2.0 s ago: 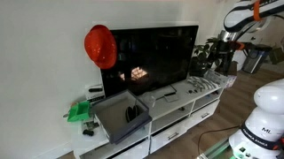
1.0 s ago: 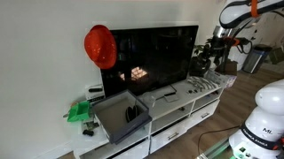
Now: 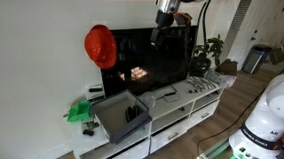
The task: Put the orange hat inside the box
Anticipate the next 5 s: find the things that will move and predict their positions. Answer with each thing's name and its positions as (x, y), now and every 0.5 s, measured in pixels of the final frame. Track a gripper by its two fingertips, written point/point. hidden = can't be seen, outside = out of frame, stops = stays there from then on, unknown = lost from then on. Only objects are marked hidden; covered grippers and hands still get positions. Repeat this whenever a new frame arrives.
orange sequined hat: (101, 47) (101, 47) (101, 47) (101, 47) (100, 47) (97, 45) (85, 38) (68, 40) (77, 58) (96, 78) (105, 86)
gripper: (160, 44)/(153, 49) (157, 44)/(150, 48) (135, 47)/(128, 50) (122, 48)/(114, 50) (115, 48)/(111, 49) (111, 48)/(111, 48) (100, 40)/(100, 40) (86, 43)/(86, 43) (94, 56)/(94, 56) (116, 79)/(116, 79) (129, 93)/(129, 93)

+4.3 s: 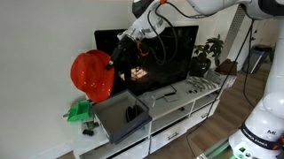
orange sequined hat: (93, 76) (102, 83) (111, 91) (119, 99) (115, 100) (113, 104) (113, 106) (116, 110) (120, 114) (123, 115) (126, 117)
gripper: (108, 70)/(108, 70) (128, 92)/(128, 92) (129, 93)/(129, 93) (130, 93)/(130, 93) (127, 96)/(127, 96) (123, 100)/(123, 100) (123, 103)/(122, 103) (125, 109)/(125, 109) (130, 113)/(130, 113) (136, 112)/(133, 112) (139, 105)/(135, 106)

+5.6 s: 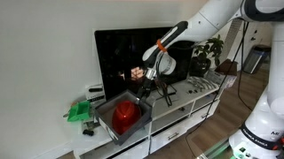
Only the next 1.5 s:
gripper: (143, 103)/(137, 104) (156, 98)/(148, 99) (177, 96)/(167, 97) (191, 93)/(181, 97)

